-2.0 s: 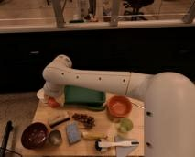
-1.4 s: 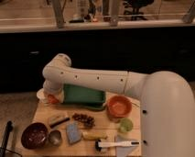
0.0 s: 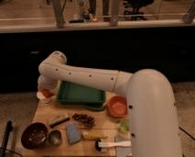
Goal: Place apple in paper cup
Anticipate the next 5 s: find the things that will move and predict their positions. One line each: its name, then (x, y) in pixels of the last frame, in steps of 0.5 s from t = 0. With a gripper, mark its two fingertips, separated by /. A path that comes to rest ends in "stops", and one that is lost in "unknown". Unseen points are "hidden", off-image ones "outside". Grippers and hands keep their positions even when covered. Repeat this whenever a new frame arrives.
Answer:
red apple: (47, 93) (45, 92) (43, 91) (42, 90) (41, 89) (39, 89) (37, 89) (42, 92) (44, 94) stops
robot's right gripper: (44, 93)/(42, 92) (41, 92)/(40, 92) (39, 91)/(37, 91) (37, 90)/(36, 90) (37, 90)/(36, 90) (40, 90)/(31, 89) (47, 91)/(24, 87) (48, 90)/(24, 85) (48, 89)/(25, 84) stops

